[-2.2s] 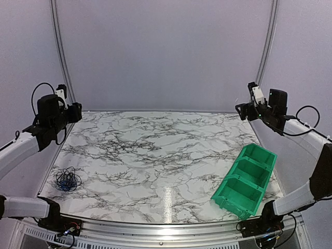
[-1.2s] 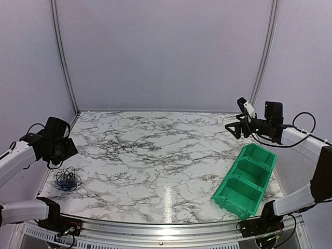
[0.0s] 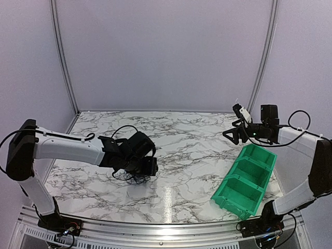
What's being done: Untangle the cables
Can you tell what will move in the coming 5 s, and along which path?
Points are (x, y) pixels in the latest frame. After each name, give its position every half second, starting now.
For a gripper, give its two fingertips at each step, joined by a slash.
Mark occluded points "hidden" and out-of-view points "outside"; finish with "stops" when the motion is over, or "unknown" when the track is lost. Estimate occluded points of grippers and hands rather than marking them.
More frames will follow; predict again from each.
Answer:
black cable bundle: (139, 174) (156, 171) (158, 170) (158, 170) (158, 170) (158, 170) (158, 170) (157, 167) (154, 162) (153, 166) (156, 170)
light blue cable: (137, 172) (149, 167) (150, 166) (150, 166) (150, 166) (150, 166) (150, 166) (151, 162) (151, 153) (143, 142) (129, 115)
dark blue cable: (138, 173) (151, 169) (152, 168) (152, 168) (152, 168) (152, 168) (152, 168) (153, 164) (154, 159) (154, 162) (156, 166)
robot's left gripper: (144, 168)/(156, 169) (120, 143)/(143, 148) (107, 115)/(129, 117) (120, 125)/(140, 127) (128, 132)/(143, 136) (138, 153)/(146, 153) (144, 158)/(148, 158) (148, 156)/(148, 156) (148, 130)/(149, 130) (136, 103)/(136, 103) (107, 45)/(108, 45)
robot's right gripper: (223, 134)/(232, 124) (216, 137)/(224, 126) (196, 132)/(201, 119) (201, 124)/(205, 109) (202, 126)/(207, 110) (192, 148)/(193, 139) (184, 141)/(185, 131) (171, 153)/(171, 144) (159, 143)/(161, 132) (147, 161)/(149, 157) (148, 161)/(151, 158)

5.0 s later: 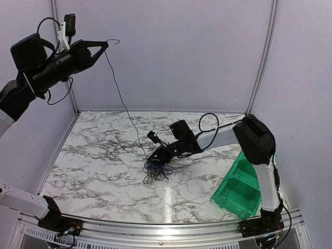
light blue cable: (128, 113) (78, 87) (106, 115) (126, 141) (128, 150) (128, 151) (134, 144) (160, 110) (192, 96) (230, 92) (248, 111)
robot's left gripper: (106, 44)/(107, 44) outside (109, 71)/(110, 71) (121, 101)/(121, 102) (130, 109)/(130, 109) (132, 111)/(132, 111) (131, 111)/(132, 112) (117, 102)/(131, 107) (117, 107)/(131, 112) (111, 116)/(126, 119) (111, 116)/(126, 118)
robot's right gripper: (149, 161)/(151, 158) (149, 164)/(152, 160) (149, 150)/(153, 142) (158, 125)/(161, 115) (143, 105)/(145, 93) (137, 113)/(137, 112) (144, 109)/(144, 109) (171, 64)/(171, 64) (204, 44)/(205, 44) (253, 54)/(254, 54) (272, 68)/(272, 67)

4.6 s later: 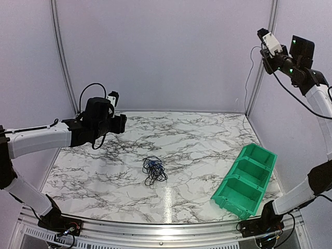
light blue cable: (246, 94) (249, 118) (252, 136) (254, 146) (256, 152) (258, 155) (258, 155) (258, 155) (258, 155) hidden hidden
robot's left gripper: (111, 116)/(126, 119) (111, 116)/(126, 119) (113, 117)/(128, 119) (114, 117)/(128, 119) (114, 117)/(128, 119) (114, 117)/(128, 119) (114, 117)/(129, 119) (124, 126)/(136, 128) (135, 154)/(145, 155) (140, 157)/(147, 159) (144, 153)/(150, 157)
robot's right gripper: (261, 52)/(261, 52) (273, 78)/(273, 78) (282, 112)/(282, 112) (270, 138)/(271, 138) (263, 153)/(263, 153) (259, 162)/(263, 157) (266, 143)/(270, 136) (227, 137)/(230, 132) (175, 153)/(177, 147) (161, 164)/(163, 158) (160, 161)/(161, 159)

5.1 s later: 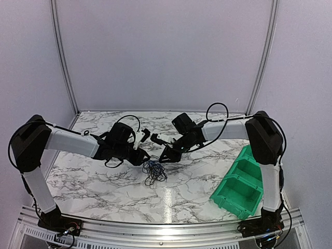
black cable bundle: (155, 171) (154, 170) (143, 150) (143, 152) (154, 170) (155, 170) (155, 170) (156, 170) (157, 170) stops
dark blue cable: (154, 165) (153, 165) (142, 143) (143, 146) (154, 163) (155, 163) (155, 163) (155, 164) (157, 166) stops
robot's left gripper: (144, 155)/(150, 159) (147, 157)/(148, 157) (139, 134)/(140, 134) (139, 130)/(139, 130) (150, 148)/(151, 149) (151, 149)/(152, 150) (152, 150)/(152, 150) (151, 148)/(153, 150) (152, 148)/(152, 148) (147, 145)/(147, 145) (138, 151)/(145, 153)
robot's right gripper: (160, 161)/(161, 159) (161, 162)/(162, 160) (161, 166)/(162, 165) (169, 141)/(171, 137) (157, 146)/(158, 139) (156, 150)/(155, 142) (156, 148)/(155, 144) (155, 149)/(155, 149) (157, 148)/(157, 148) (155, 158)/(155, 156) (158, 162)/(159, 157)

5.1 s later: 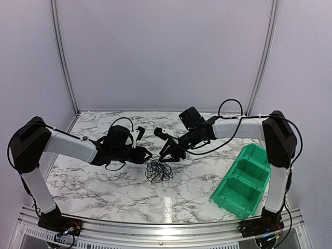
black cable bundle: (159, 171) (160, 172) (160, 175) (158, 173) (161, 168) (164, 162) stops
dark blue cable: (158, 168) (159, 168) (150, 158) (121, 113) (106, 89) (69, 45) (90, 90) (115, 138) (136, 155) (130, 154) (133, 154)
robot's left gripper: (146, 154)/(151, 156) (152, 158)/(152, 158) (137, 136)/(137, 136) (97, 59)/(97, 59) (79, 26)/(79, 26) (49, 4)/(49, 3) (93, 71)/(94, 71) (112, 109)/(113, 109) (124, 123)/(125, 123) stops
robot's right gripper: (160, 161)/(161, 155) (160, 164)/(161, 157) (155, 176)/(157, 170) (154, 173)/(158, 166) (159, 168)/(163, 161) (163, 161)/(163, 161) (165, 153)/(170, 144) (160, 117)/(165, 106) (140, 131)/(144, 119) (142, 143)/(144, 132) (144, 152)/(143, 142)

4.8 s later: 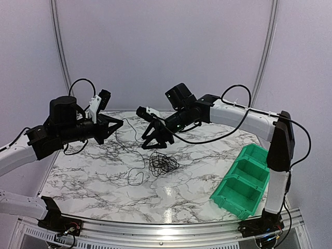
dark blue cable: (133, 155) (131, 154) (130, 154) (136, 152) (152, 103) (181, 89) (205, 102) (229, 115) (243, 120) (253, 119) (260, 130)
robot's left gripper: (122, 123)/(122, 123) (122, 123)/(122, 123) (119, 123)/(120, 124) (120, 124)/(123, 126) (111, 115)/(119, 119) (99, 114)/(110, 116) (105, 116)/(119, 119) (103, 121)/(117, 124) (100, 114)/(113, 117) (97, 111)/(111, 114) (97, 111)/(111, 114)
robot's right gripper: (143, 148)/(143, 139) (143, 149)/(143, 143) (155, 147)/(155, 146) (171, 116)/(171, 116) (176, 56)/(176, 56) (204, 34)/(204, 34) (230, 62)/(230, 62) (254, 76)/(255, 76) (270, 80)/(270, 80) (283, 78)/(283, 78) (294, 84)/(294, 84)

